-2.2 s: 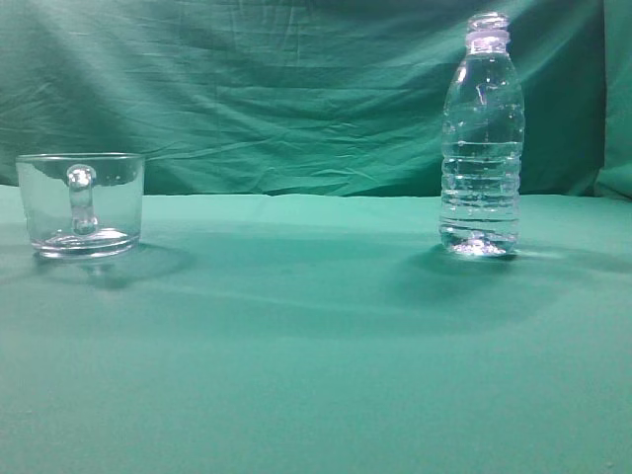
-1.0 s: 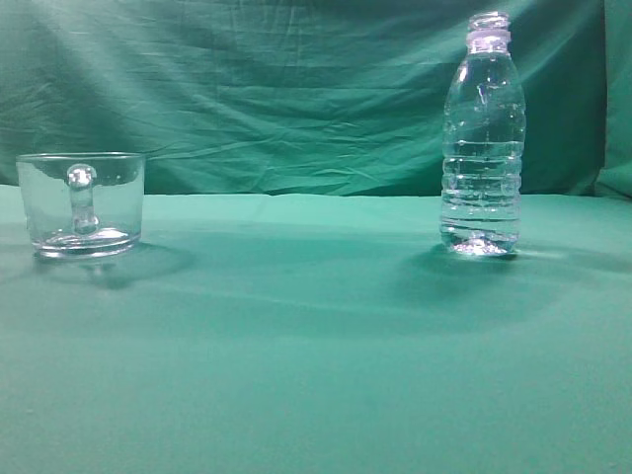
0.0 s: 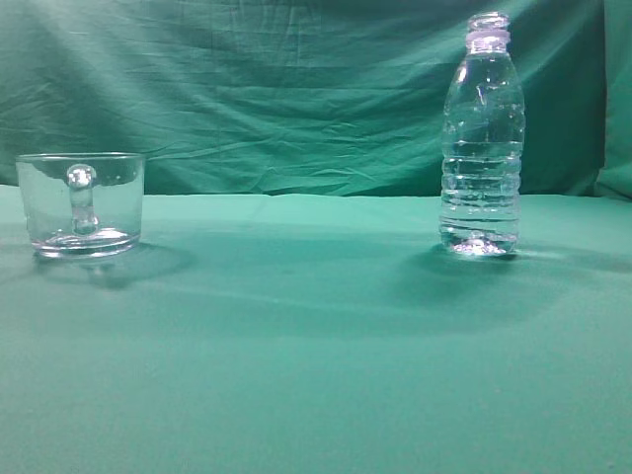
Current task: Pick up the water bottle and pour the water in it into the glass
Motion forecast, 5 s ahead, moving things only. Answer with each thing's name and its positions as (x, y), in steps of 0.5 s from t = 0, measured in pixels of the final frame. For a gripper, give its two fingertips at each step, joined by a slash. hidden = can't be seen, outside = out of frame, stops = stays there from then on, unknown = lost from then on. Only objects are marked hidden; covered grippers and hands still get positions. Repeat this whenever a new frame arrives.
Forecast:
clear plastic water bottle: (483, 138) (483, 138) (483, 138) (472, 139) (459, 130) (392, 72) (281, 39) (223, 65) (206, 83) (192, 97) (196, 95)
robot's right gripper: outside (540, 31)/(614, 42) (455, 136)/(527, 145) (416, 174)/(468, 179) (424, 178)/(454, 179) (365, 89)/(392, 88) (265, 69)/(287, 58) (212, 134)/(227, 114) (214, 141)/(217, 115) (217, 128)/(212, 100) (220, 123)/(213, 94)

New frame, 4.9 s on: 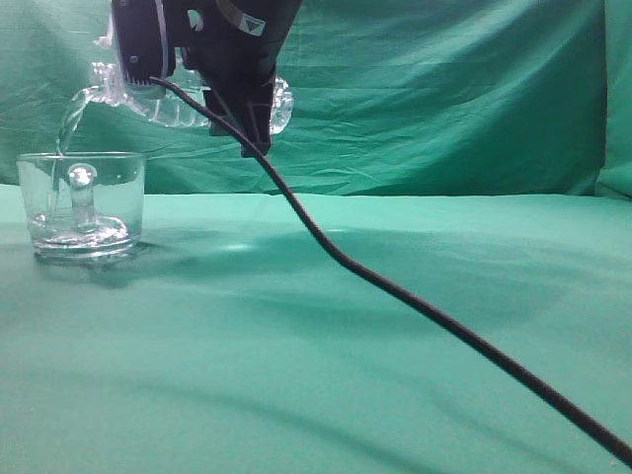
clear plastic water bottle: (195, 95) (203, 94) (204, 94) (204, 96) (219, 33) hidden (472, 0) (497, 24) (509, 77) (494, 137) (492, 138)
robot's right gripper: (220, 123)/(213, 95) (229, 121)/(221, 93) (229, 121)/(221, 93) (227, 130)/(227, 103) (215, 59)/(240, 47) outside outside (475, 28)/(499, 34) (460, 145)/(482, 150) (452, 179)/(473, 181) (438, 151)/(483, 163)

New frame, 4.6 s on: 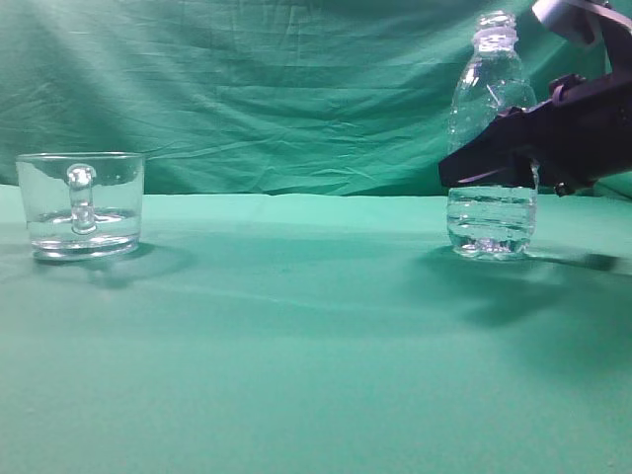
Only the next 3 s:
robot's right gripper: (448, 177)/(473, 179) (439, 97)/(487, 117) outside outside stops

